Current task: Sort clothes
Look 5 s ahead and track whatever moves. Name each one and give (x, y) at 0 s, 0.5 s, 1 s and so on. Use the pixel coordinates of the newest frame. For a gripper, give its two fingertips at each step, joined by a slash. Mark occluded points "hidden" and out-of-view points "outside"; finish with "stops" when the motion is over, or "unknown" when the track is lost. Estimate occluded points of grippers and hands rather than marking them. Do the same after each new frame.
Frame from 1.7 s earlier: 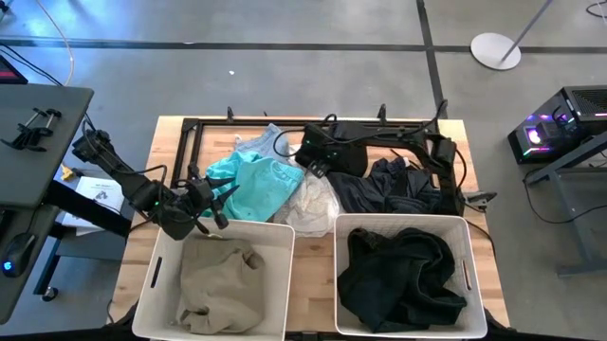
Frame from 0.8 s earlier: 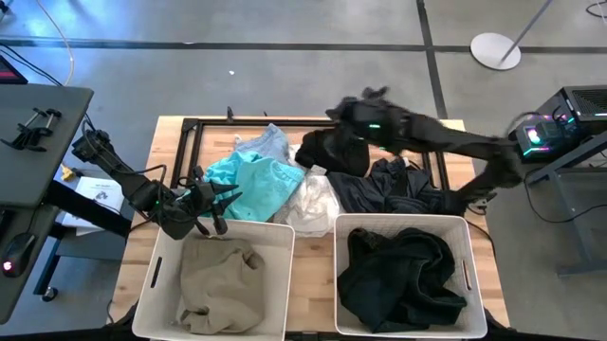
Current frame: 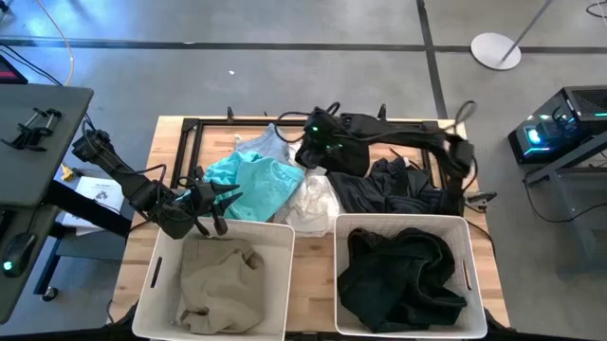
black garment: (333, 153) (334, 154) (332, 153) (320, 131) (354, 108) (374, 172) (387, 258) (396, 265) stops
robot's left gripper: (240, 188)/(243, 194) (240, 187)/(243, 193) (240, 188)/(243, 194) (240, 188)/(243, 194) (240, 188)/(243, 194) (240, 188)/(243, 194) (241, 189)/(243, 195) (241, 187)/(243, 193) (241, 187)/(243, 193) (240, 186)/(243, 192) (243, 168)/(247, 180)
robot's right gripper: (309, 150)/(315, 143) (318, 160)/(329, 149) (318, 171)/(322, 166) (310, 128)/(311, 127) (359, 109)/(360, 107) (404, 193)/(403, 192) (390, 253)/(390, 252) (396, 281)/(397, 280) (387, 279)/(392, 274) (384, 239)/(384, 229) (355, 218)/(359, 204)

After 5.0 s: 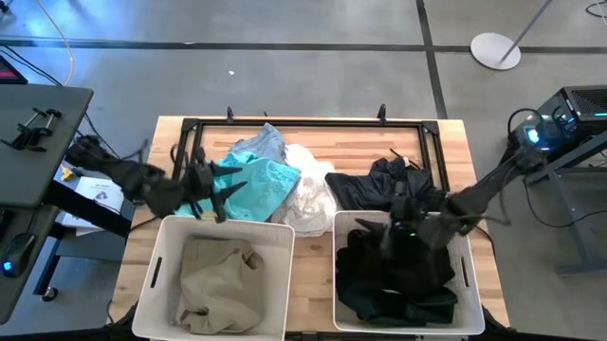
turquoise shorts: (245, 188) (245, 188) (245, 188) (241, 190) (243, 165) (138, 169) (129, 200) (201, 244) (242, 272) (234, 279) (233, 281)
robot's left gripper: (243, 168)/(247, 180) (235, 156)/(242, 173) (247, 171)/(252, 186) (251, 183)/(253, 189) (251, 146)/(251, 146) (105, 126)/(105, 126) (137, 154)/(137, 154) (204, 247)/(203, 247) (217, 254)/(217, 254) (210, 282)/(210, 282) (208, 273)/(209, 276)
robot's right gripper: (355, 218)/(359, 204) (336, 207)/(342, 195) (336, 208)/(341, 196) (335, 208)/(341, 196) (333, 209)/(339, 197) (332, 208)/(337, 196) (332, 210)/(337, 198) (332, 214)/(337, 202) stops

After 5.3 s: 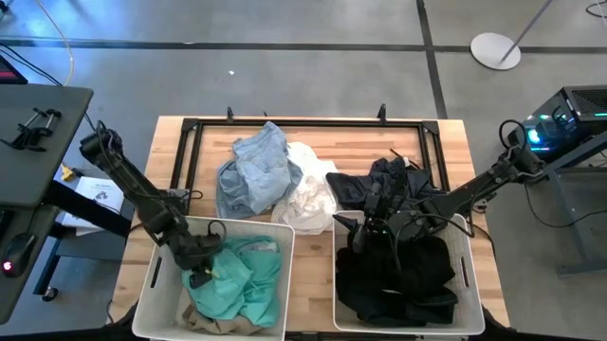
robot's left gripper: (211, 274)/(212, 282) (223, 263)/(218, 273) (232, 255)/(230, 264) (232, 282)/(232, 283) (236, 280)/(236, 280) (234, 260)/(232, 266) (250, 191)/(253, 202) (249, 158)/(254, 168) stops
robot's right gripper: (333, 216)/(338, 203) (332, 212)/(337, 200) (331, 209)/(336, 197) (331, 210)/(336, 198) (331, 210)/(336, 198) (331, 210)/(336, 198) (331, 209)/(336, 197) (326, 188)/(333, 178) (334, 165)/(345, 151) (334, 187)/(343, 175) (340, 194)/(343, 188)

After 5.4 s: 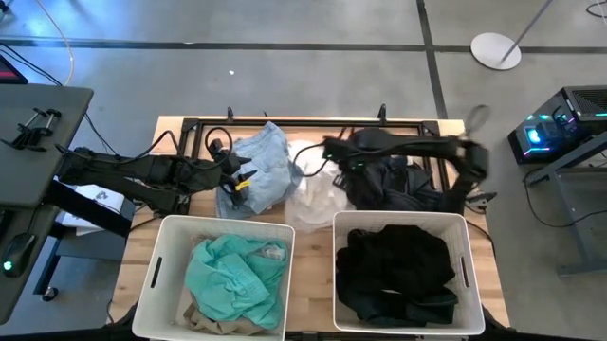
dark gray shorts: (388, 186) (380, 177) (372, 182) (366, 187) (367, 188) (368, 189) (361, 187) (372, 192) (402, 247) (403, 254) (399, 266)
white garment: (315, 189) (337, 172) (329, 178) (324, 183) stops
robot's right gripper: (350, 169)/(350, 169) (356, 146)/(357, 145) (323, 177)/(324, 175) (341, 180)/(349, 167) (348, 205)/(356, 193) (348, 204)/(351, 201) (340, 180)/(340, 179) (412, 193)/(412, 193) (474, 225)/(474, 225) (468, 217)/(468, 217) (444, 244)/(444, 244)

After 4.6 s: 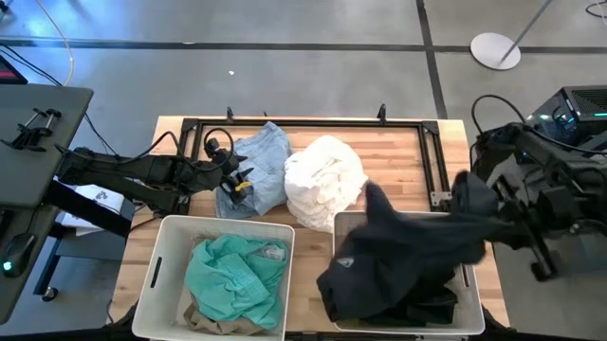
dark gray shorts: (402, 254) (397, 268) (388, 275) (387, 271) (389, 269) (391, 268) stops
robot's left gripper: (248, 158)/(254, 168) (249, 158)/(255, 168) (250, 158)/(255, 167) (250, 158)/(255, 168) (250, 158)/(255, 168) (250, 158)/(255, 168) (250, 158)/(255, 168) (251, 159)/(256, 169) (253, 158)/(258, 168) (252, 146)/(258, 156) (254, 148)/(259, 157)
robot's right gripper: (478, 230)/(478, 230) (434, 250)/(434, 250) (396, 287)/(396, 287) (379, 273)/(380, 272) (385, 261)/(388, 257) (368, 262)/(368, 257) (377, 277)/(377, 277) (382, 268)/(382, 268) (348, 199)/(349, 195) (301, 184)/(304, 166) (301, 198)/(304, 183)

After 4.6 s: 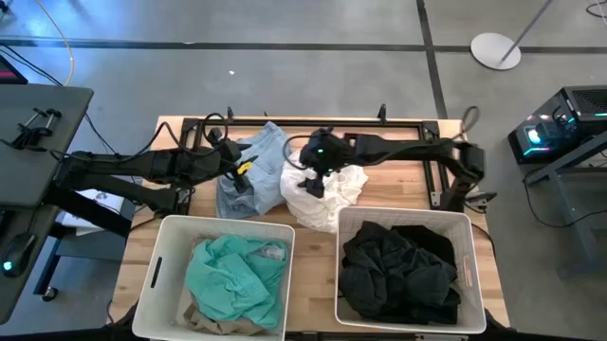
white garment: (322, 187) (325, 187) (324, 184) (312, 165) (316, 169) (315, 169) (312, 178) (314, 179) (288, 176) (210, 217) (131, 258)
robot's left gripper: (253, 146)/(258, 156) (254, 148)/(259, 157) (247, 150)/(252, 160) (264, 153)/(268, 165) (301, 169)/(301, 193) (286, 155)/(288, 182) (322, 160)/(326, 185) (326, 187)/(326, 190) (271, 166)/(271, 166) (209, 134)/(209, 134) (145, 207)/(145, 207)
robot's right gripper: (299, 186)/(302, 167) (302, 199)/(305, 188) (301, 173)/(302, 172) (320, 128)/(321, 127) (317, 135)/(317, 134) (317, 133)/(318, 132) (296, 161)/(296, 160) (304, 152)/(304, 151) (325, 174)/(325, 157) (353, 168)/(365, 153) (345, 182)/(356, 166)

